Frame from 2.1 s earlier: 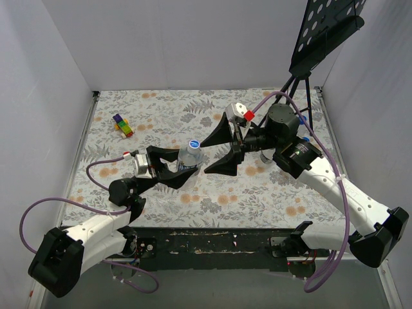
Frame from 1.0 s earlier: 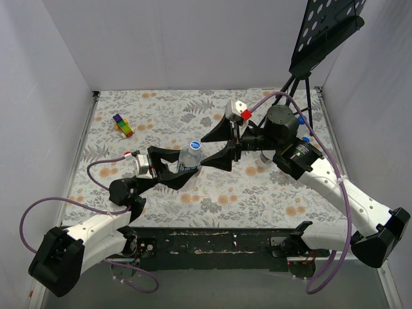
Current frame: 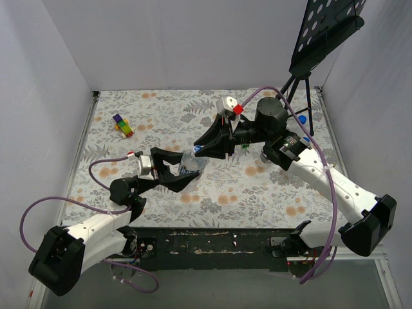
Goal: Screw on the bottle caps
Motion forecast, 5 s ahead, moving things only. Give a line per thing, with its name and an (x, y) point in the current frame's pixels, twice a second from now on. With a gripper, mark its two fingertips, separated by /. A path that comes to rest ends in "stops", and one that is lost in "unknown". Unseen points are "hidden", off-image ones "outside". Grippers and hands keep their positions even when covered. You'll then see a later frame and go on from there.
clear water bottle with blue-and-white cap: (192, 166) (184, 160) (187, 158) (192, 158) (196, 167) (196, 168) (193, 165) (186, 157) (186, 151) (201, 163) (202, 173)
robot's left gripper: (193, 154)/(198, 171) (184, 146)/(194, 161) (179, 141)/(190, 154) (194, 147)/(201, 163) (200, 157)/(203, 174) (200, 157)/(202, 174) (198, 155)/(202, 172) (185, 144)/(195, 158) (185, 140)/(195, 153) (205, 157)/(207, 173) (207, 168)/(205, 184)
robot's right gripper: (194, 152)/(193, 145) (183, 143)/(188, 137) (177, 149)/(192, 137) (202, 141)/(205, 120) (203, 158)/(199, 142) (201, 155)/(199, 147) (195, 153)/(195, 147) (184, 156)/(184, 155) (189, 137)/(201, 121) (219, 158)/(223, 133) (219, 173)/(215, 151)

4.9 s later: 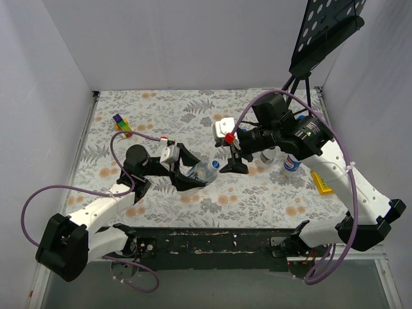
clear water bottle with blue-and-white cap: (202, 173) (202, 174) (202, 174) (199, 171) (193, 170) (200, 163) (205, 173) (206, 182) (204, 182) (199, 176) (191, 169)
robot's left gripper: (207, 166)/(206, 183) (207, 168)/(205, 185) (207, 167)/(205, 184) (203, 163)/(205, 180) (195, 158)/(204, 174) (199, 146)/(207, 162) (211, 170)/(209, 186) (211, 176)/(207, 192) (211, 176)/(207, 192) (206, 168)/(207, 184) (191, 159)/(199, 174)
robot's right gripper: (219, 171)/(215, 147) (217, 173)/(212, 156) (215, 170)/(212, 162) (211, 166)/(211, 160) (207, 163)/(212, 161) (211, 155)/(223, 139) (225, 177)/(226, 158) (221, 182)/(218, 167) (218, 180)/(216, 171) (212, 172)/(214, 166) (203, 166)/(208, 164)

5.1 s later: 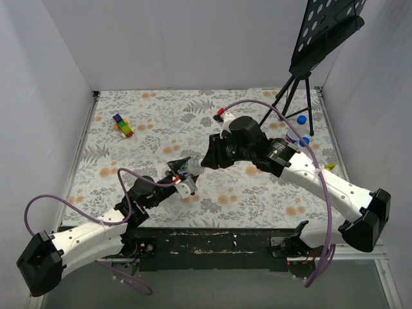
clear water bottle with blue-and-white cap: (189, 168) (196, 161) (204, 177) (204, 182) (202, 180) (198, 169) (198, 162) (203, 171) (207, 183) (205, 181) (203, 175)
robot's left gripper: (190, 157)/(198, 171) (201, 152)/(207, 168) (211, 174)/(208, 190) (211, 177)/(206, 193) (210, 176)/(207, 192) (200, 163)/(207, 179) (198, 154)/(207, 170) (212, 170)/(211, 186) (213, 179)/(209, 195) (212, 179)/(208, 195) (207, 167)/(210, 183)
robot's right gripper: (202, 164)/(208, 161) (214, 161)/(223, 141) (219, 183)/(217, 164) (216, 181)/(213, 167) (213, 175)/(213, 174) (209, 165)/(211, 163) (204, 160)/(216, 150) (224, 175)/(225, 153) (219, 183)/(216, 168) (215, 181)/(213, 174) (212, 171)/(214, 164)

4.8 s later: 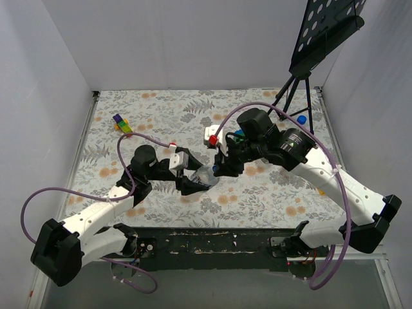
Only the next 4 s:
clear water bottle with blue-and-white cap: (203, 177) (202, 170) (203, 166) (228, 164) (241, 162) stops
robot's left gripper: (209, 170)/(209, 187) (202, 161)/(209, 177) (200, 155)/(209, 173) (192, 145)/(209, 165) (151, 128)/(175, 129) (138, 126)/(164, 125) (112, 135)/(138, 130) (106, 142)/(134, 143) (114, 143)/(141, 146)
robot's right gripper: (213, 174)/(213, 167) (210, 166)/(214, 161) (210, 160)/(214, 156) (237, 157)/(242, 152) (240, 151)/(245, 147) (237, 155)/(252, 143) (284, 140)/(308, 137) (308, 150)/(334, 153) (309, 147)/(336, 151)

